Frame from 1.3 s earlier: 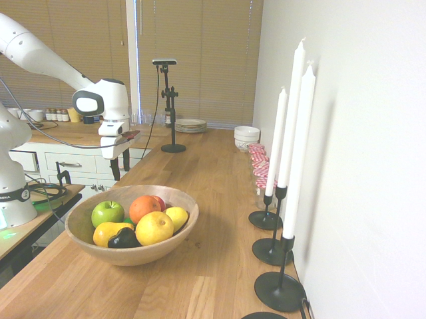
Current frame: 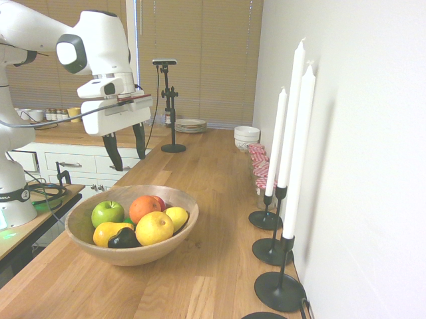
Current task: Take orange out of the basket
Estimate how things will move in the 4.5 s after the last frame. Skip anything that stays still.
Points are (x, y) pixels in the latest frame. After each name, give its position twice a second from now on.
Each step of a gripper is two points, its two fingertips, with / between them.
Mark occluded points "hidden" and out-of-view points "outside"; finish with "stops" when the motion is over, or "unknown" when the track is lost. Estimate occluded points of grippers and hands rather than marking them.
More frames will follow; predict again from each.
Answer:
orange: (145, 210) (145, 210) (145, 210) (145, 210) (145, 210) (146, 208) (164, 148) (169, 146) (170, 162) (170, 178)
robot gripper: (120, 171)/(142, 159) (114, 194)/(140, 177) (125, 212)/(148, 194) (133, 223)/(153, 204) (137, 226)/(156, 208) (141, 222)/(158, 205) (162, 157)/(173, 144) (168, 153)/(176, 143) (169, 169)/(176, 159) (170, 184)/(176, 175)

